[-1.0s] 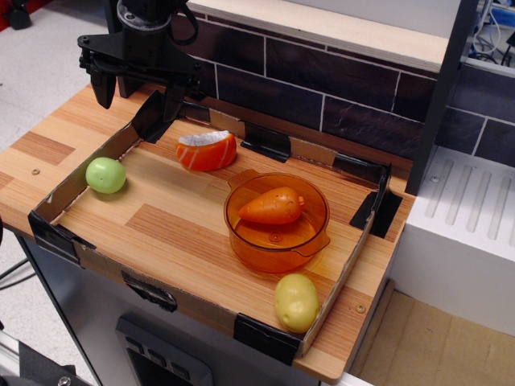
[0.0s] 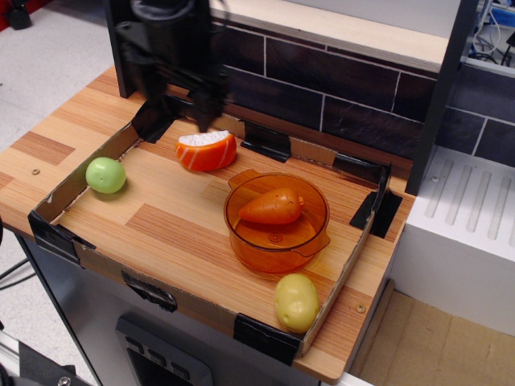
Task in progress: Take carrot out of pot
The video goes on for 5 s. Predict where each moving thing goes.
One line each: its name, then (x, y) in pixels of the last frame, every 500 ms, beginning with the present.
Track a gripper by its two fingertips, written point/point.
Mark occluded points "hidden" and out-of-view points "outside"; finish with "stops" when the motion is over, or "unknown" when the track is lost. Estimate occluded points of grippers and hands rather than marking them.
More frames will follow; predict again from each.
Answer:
orange toy carrot: (273, 207) (273, 207) (273, 207) (273, 207) (273, 207) (277, 214) (283, 220) (285, 204) (267, 154) (189, 175) (159, 207)
black robot gripper: (153, 111)/(204, 131) (214, 122)/(254, 162) (248, 150)/(278, 195) (259, 176)/(286, 222) (259, 191)/(285, 237) (259, 202)/(286, 244) (265, 211)/(286, 238) (266, 196)/(288, 222) (240, 150)/(261, 176) (161, 172)/(179, 200) (135, 206)/(151, 232)

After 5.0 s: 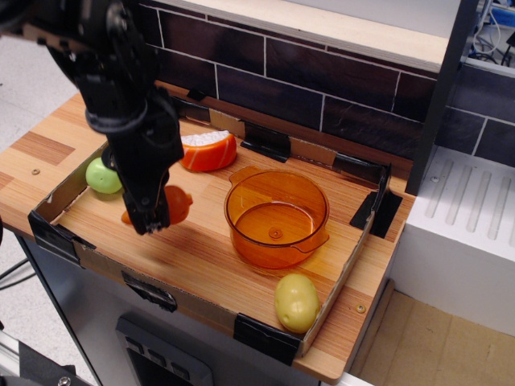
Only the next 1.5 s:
orange toy carrot: (159, 207) (158, 231) (163, 248) (166, 249)
black robot gripper: (135, 206)/(151, 232) (135, 225)/(150, 255) (131, 215)/(151, 262) (126, 191)/(150, 234)

